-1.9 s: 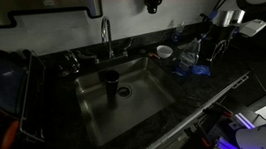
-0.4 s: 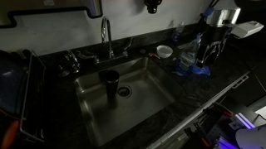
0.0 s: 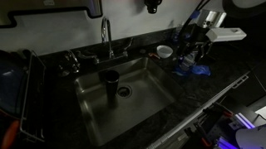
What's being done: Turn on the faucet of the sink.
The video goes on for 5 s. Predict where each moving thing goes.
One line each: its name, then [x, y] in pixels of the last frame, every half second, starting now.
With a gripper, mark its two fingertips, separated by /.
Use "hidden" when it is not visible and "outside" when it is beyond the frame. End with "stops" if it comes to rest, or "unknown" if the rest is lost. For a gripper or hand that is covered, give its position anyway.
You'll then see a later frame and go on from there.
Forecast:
gripper: [195, 61]/[180, 63] [169, 53]/[154, 51] [165, 50]/[151, 48] [166, 49]/[153, 44] [155, 51]/[144, 43] [146, 46]/[136, 38] [140, 45]/[131, 36] [141, 46]/[131, 39] [145, 47]/[135, 41] [149, 50]/[139, 45] [146, 46]/[136, 40]

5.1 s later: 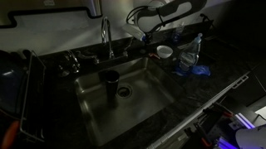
gripper: [145, 45]/[136, 39] [143, 45]/[133, 39] [139, 44]/[130, 37] [135, 41]/[126, 33] [136, 45]/[127, 38] [141, 47]/[131, 41] [144, 46]/[134, 42] [145, 46]/[134, 42] [146, 49]/[135, 46] [146, 49]/[136, 46] [142, 45]/[132, 40]

